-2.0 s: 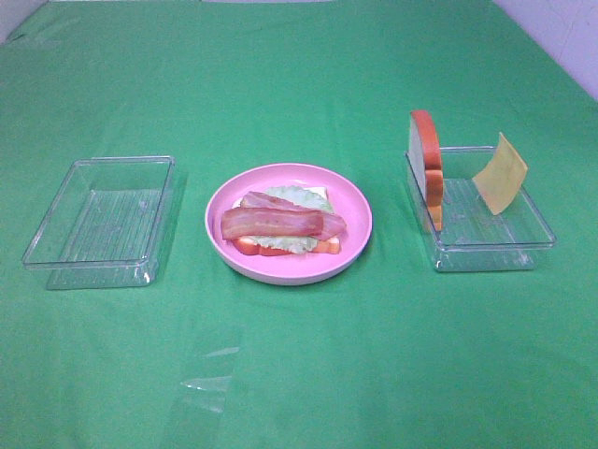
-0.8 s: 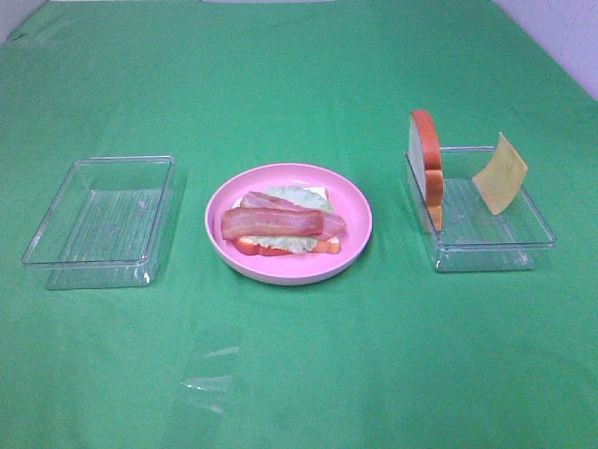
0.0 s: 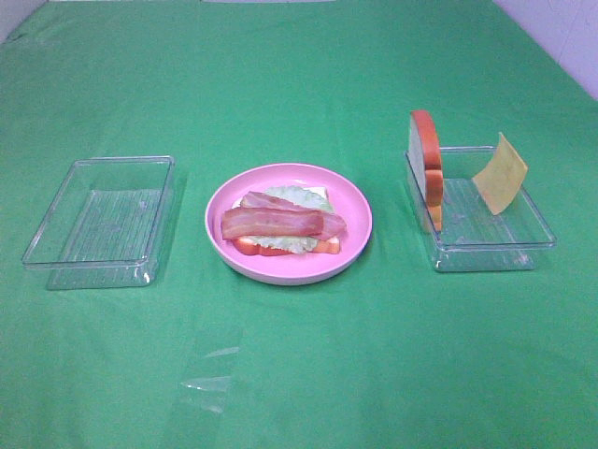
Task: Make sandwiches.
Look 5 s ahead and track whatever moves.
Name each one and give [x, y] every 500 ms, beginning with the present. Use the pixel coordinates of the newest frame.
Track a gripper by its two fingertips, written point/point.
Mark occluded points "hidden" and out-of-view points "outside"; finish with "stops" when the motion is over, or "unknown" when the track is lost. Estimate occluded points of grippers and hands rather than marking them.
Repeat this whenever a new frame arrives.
yellow cheese slice: [501, 175] [501, 175] [501, 175] [501, 175] [501, 175] [501, 175] [501, 175] [501, 175] [501, 175] [501, 173] [508, 136]
black robot gripper: outside outside outside outside [515, 100]/[592, 97] [492, 134]/[560, 133] [474, 163]/[531, 165] [487, 167]/[524, 166] [490, 167]/[525, 166] [512, 166]/[526, 163] [520, 131]/[531, 125]

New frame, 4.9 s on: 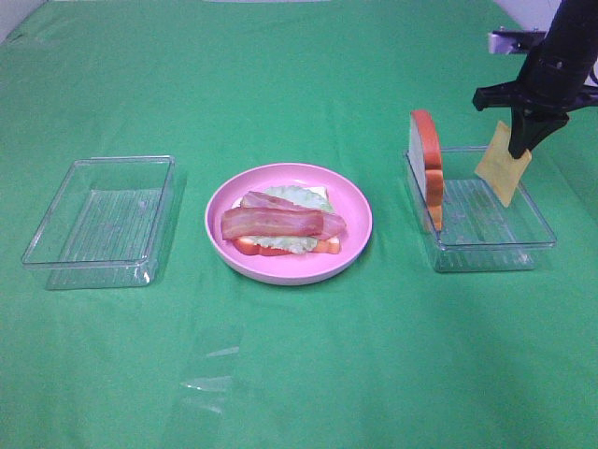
yellow cheese slice: [504, 164] [520, 61] [396, 60] [286, 112] [250, 169] [265, 199] [278, 216] stops
black robot gripper: [515, 158]/[526, 152] [533, 55]/[545, 50] [409, 53]/[420, 50] [295, 106]/[306, 103] [258, 163]/[268, 160] [269, 182]/[289, 181] [257, 142]/[329, 157] [330, 100]/[409, 109] [403, 58]/[489, 61] [383, 122]/[460, 125] [376, 148]/[451, 151]

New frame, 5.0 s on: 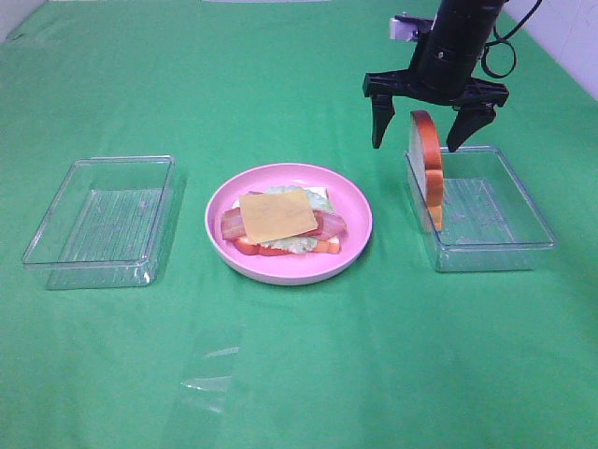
white bread slice: [425, 169] [425, 169] [428, 169] [430, 170] [433, 163] [448, 117] [373, 130] [297, 143] [269, 173] [275, 195] [283, 203]
black robot gripper: [376, 148]/[451, 151] [379, 155]/[449, 159] [409, 156]/[442, 152] [417, 156]/[442, 150] [421, 147]/[447, 140] [440, 96]/[470, 89] [370, 107]/[396, 112] [301, 118]/[322, 135] [273, 149]/[294, 168] [270, 165]/[305, 191] [287, 145]/[337, 173]

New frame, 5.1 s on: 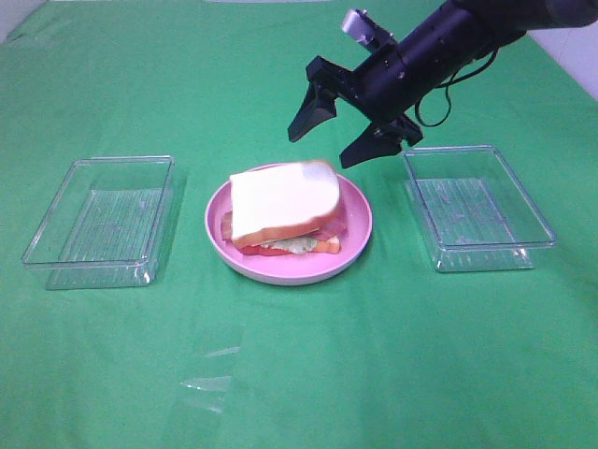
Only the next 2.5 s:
black robot gripper: [292, 140]/[343, 166] [416, 111]/[483, 114] [505, 111]/[580, 116] outside outside outside

